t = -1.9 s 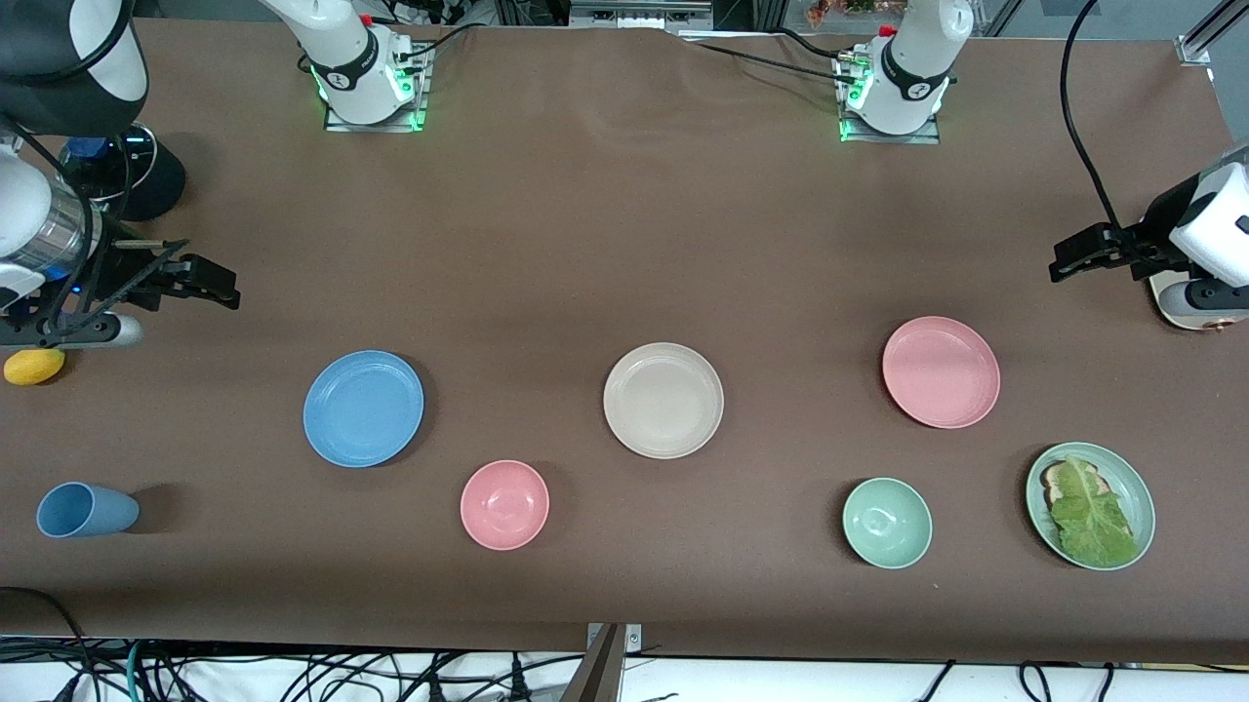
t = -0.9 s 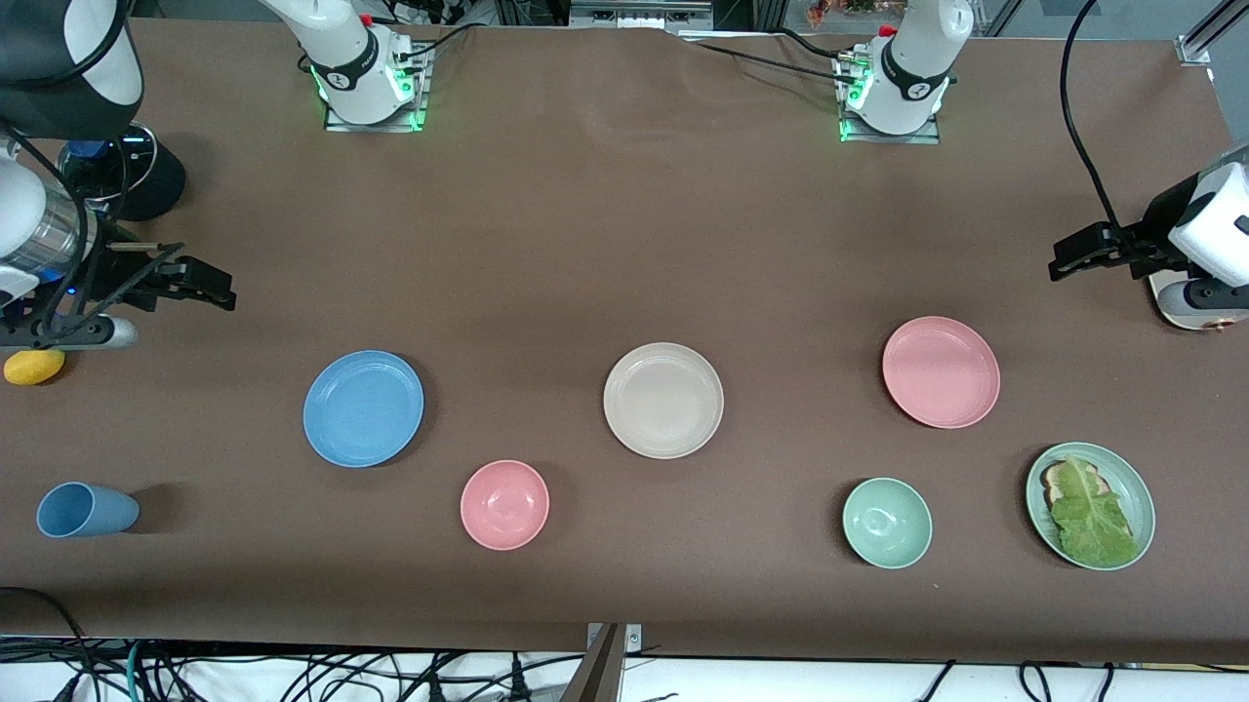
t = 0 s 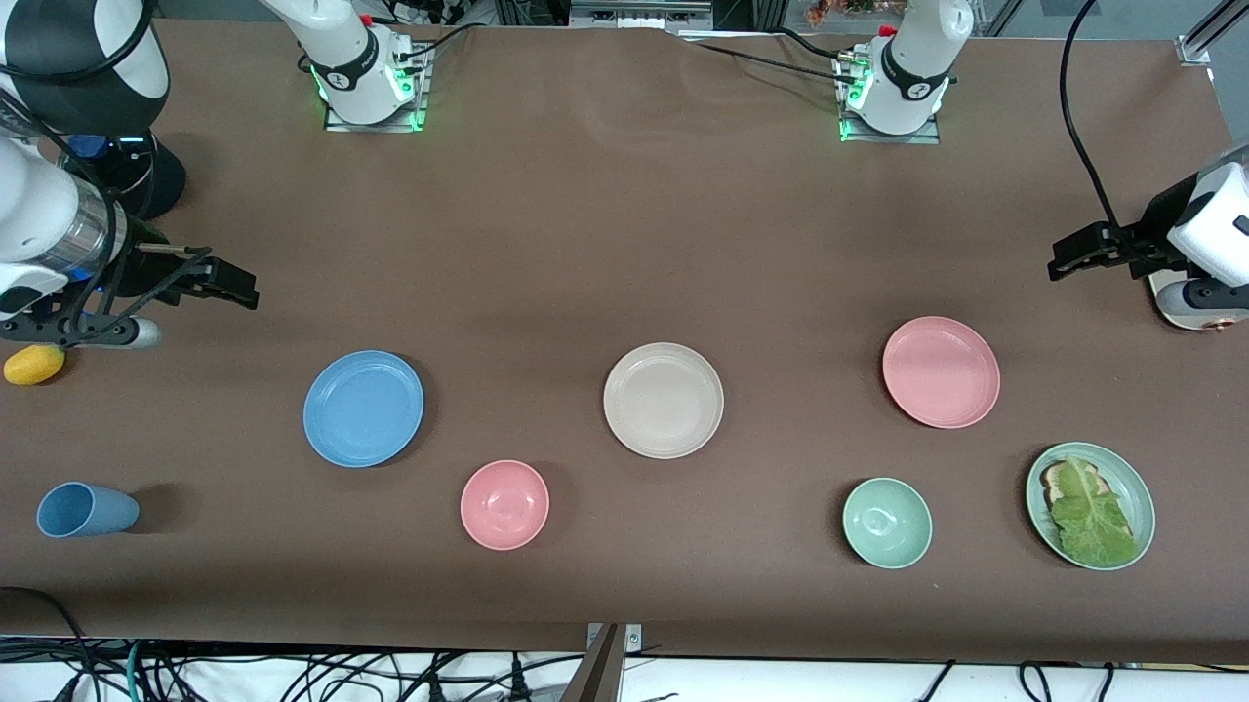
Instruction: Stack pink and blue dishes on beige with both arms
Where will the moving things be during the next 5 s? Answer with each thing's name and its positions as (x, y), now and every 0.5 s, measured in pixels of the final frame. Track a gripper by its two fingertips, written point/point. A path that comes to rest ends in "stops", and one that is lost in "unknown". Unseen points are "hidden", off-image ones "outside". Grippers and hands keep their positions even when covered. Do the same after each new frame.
robot's left gripper: (1053, 272)/(1128, 271) (1052, 271)/(1127, 270) (1052, 271)/(1127, 270) (1052, 271)/(1127, 270) (1052, 271)/(1127, 270) (1052, 271)/(1127, 270) (1052, 271)/(1127, 270) (1044, 280)/(1117, 278) (978, 326)/(1039, 323) (982, 368)/(1036, 364) (981, 378)/(1030, 379)
robot's right gripper: (180, 299)/(251, 302) (182, 299)/(253, 303) (182, 302)/(253, 305) (180, 305)/(251, 308) (180, 308)/(252, 310) (176, 313)/(250, 310) (171, 316)/(245, 312) (173, 318)/(248, 314) (179, 324)/(252, 320) (199, 349)/(269, 345) (211, 372)/(277, 369)

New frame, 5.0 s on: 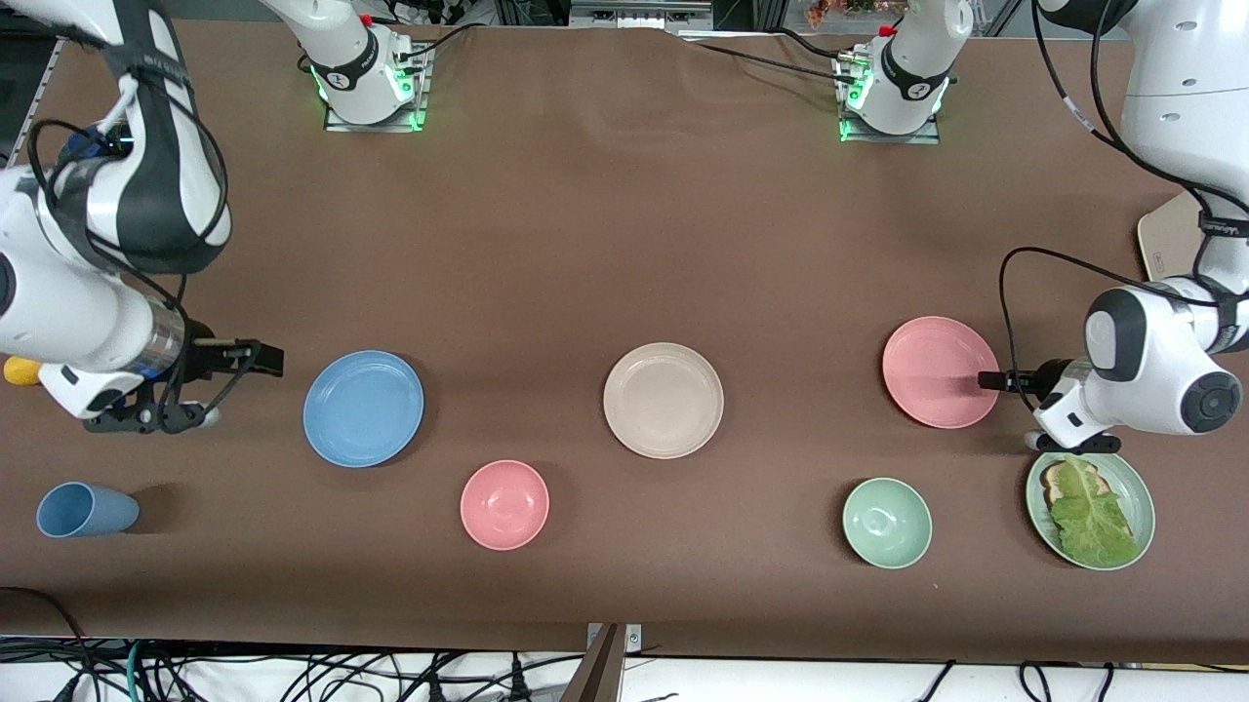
blue plate: (363, 408) (363, 408) (363, 408) (363, 408) (363, 408) (365, 408) (367, 408) (369, 408) (366, 409) (367, 411) (412, 406)
pink plate: (941, 372) (942, 372) (941, 374) (938, 377) (929, 380) (879, 374) (790, 370) (696, 388) (677, 391) (664, 399) (663, 400)
robot's left gripper: (981, 378)/(1030, 379) (970, 375)/(1006, 377) (983, 375)/(992, 375) (989, 377)/(994, 378) (985, 377)/(988, 377) (938, 369)/(941, 369) (848, 356)/(851, 356) (747, 372)/(750, 371) (722, 373)/(725, 373) (716, 378)/(741, 374) (749, 401)/(798, 390)
robot's right gripper: (211, 372)/(277, 369) (242, 394)/(301, 391) (283, 412)/(336, 407) (282, 412)/(328, 408) (295, 412)/(333, 407) (310, 414)/(329, 411) (306, 416)/(331, 412) (311, 416)/(326, 413) (313, 416)/(315, 416) (300, 421)/(303, 421) (329, 414)/(332, 414)

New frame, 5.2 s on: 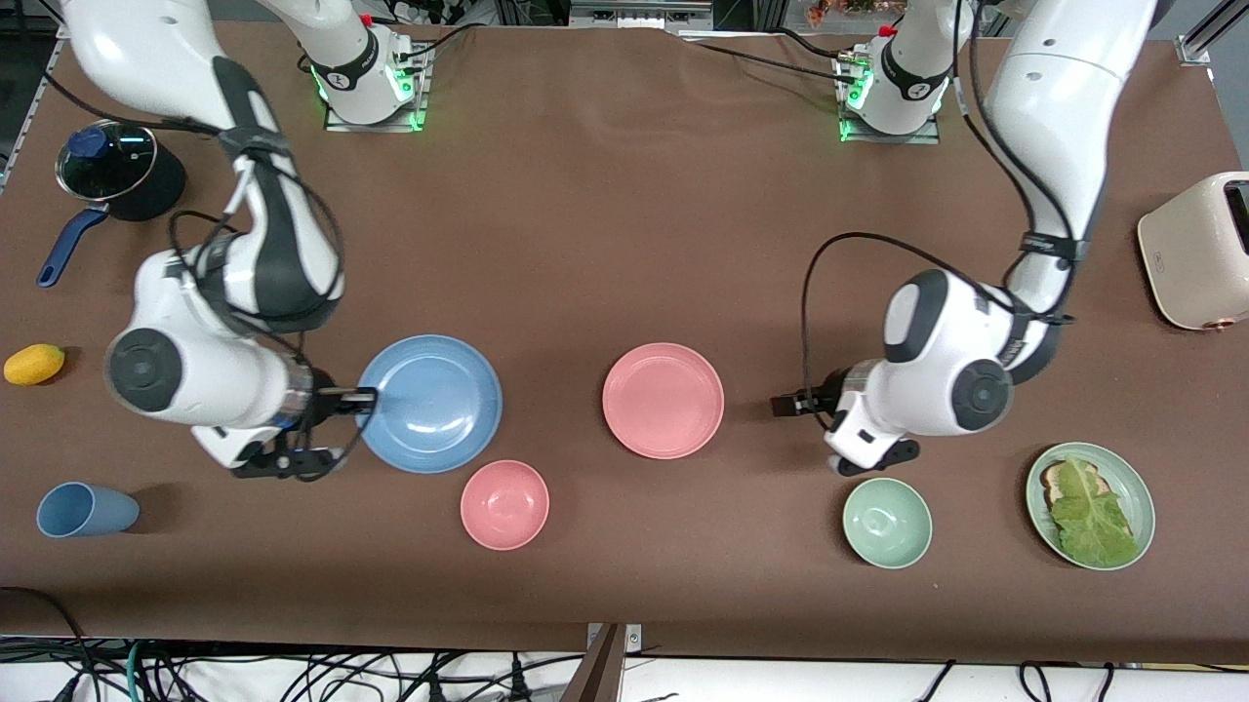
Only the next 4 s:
blue plate: (427, 404) (565, 386) (627, 391) (645, 394) (655, 396) stops
robot's left gripper: (776, 401)/(826, 390) (879, 392)/(930, 384) (953, 379)/(1009, 371) (1050, 349)/(1116, 341) (1055, 302)/(1132, 299) (1057, 274)/(1134, 275) (1066, 273)/(1144, 274) stops
robot's right gripper: (361, 407)/(364, 407) (501, 372)/(504, 372) (579, 361)/(582, 362) (605, 363)/(608, 365) (605, 360)/(620, 368) (516, 377)/(562, 393) (327, 388)/(392, 395) (229, 322)/(298, 327) (175, 267)/(248, 270)

